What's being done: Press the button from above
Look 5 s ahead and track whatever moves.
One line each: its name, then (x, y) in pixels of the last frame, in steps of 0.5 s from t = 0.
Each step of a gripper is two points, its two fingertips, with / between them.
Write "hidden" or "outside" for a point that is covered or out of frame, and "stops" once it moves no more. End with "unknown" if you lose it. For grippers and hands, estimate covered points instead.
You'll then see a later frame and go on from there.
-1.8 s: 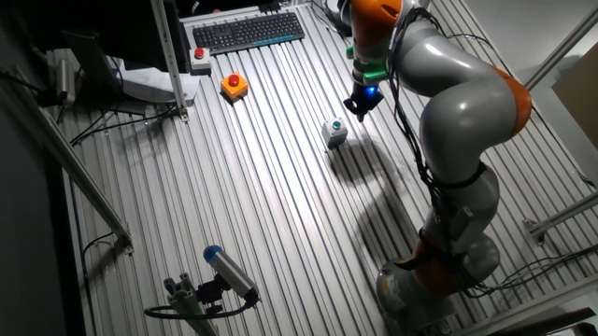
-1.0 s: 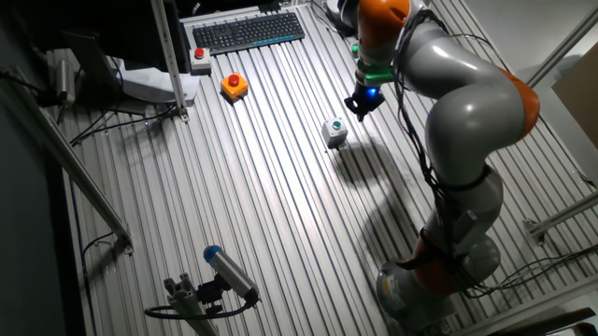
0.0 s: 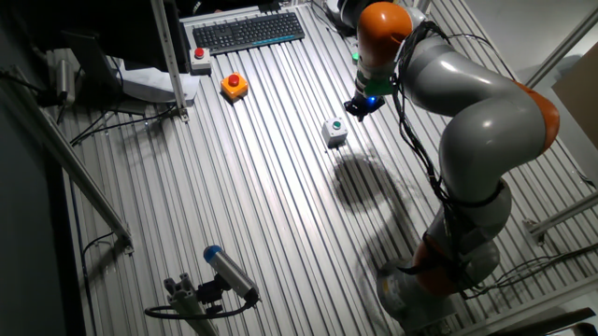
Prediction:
black two-finger gripper: (359, 120)/(362, 119) (354, 120)/(360, 119) (349, 119)/(358, 118) (345, 119)/(357, 118) (341, 119)/(356, 118) (340, 119)/(356, 118) (339, 120)/(355, 118) (338, 122)/(354, 120) stops

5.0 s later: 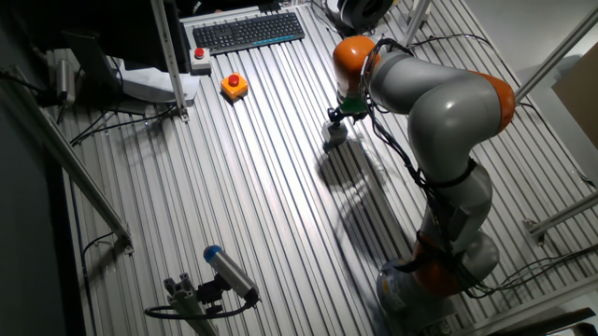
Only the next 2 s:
black two-finger gripper: (337, 125)/(354, 123) (337, 126)/(354, 124) (340, 122)/(356, 120) (344, 119)/(355, 118) (348, 120)/(352, 119)

